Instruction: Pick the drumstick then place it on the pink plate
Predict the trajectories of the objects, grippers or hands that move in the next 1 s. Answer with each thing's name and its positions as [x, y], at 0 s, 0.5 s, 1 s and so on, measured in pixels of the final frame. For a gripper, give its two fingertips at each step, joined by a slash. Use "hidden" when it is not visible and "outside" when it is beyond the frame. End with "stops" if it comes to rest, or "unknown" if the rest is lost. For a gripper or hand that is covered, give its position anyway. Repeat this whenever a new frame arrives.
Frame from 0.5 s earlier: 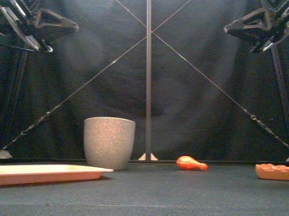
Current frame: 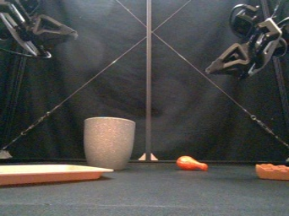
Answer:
right gripper: [206, 71]/[208, 73] [194, 98]/[196, 107] [195, 144]/[204, 153]

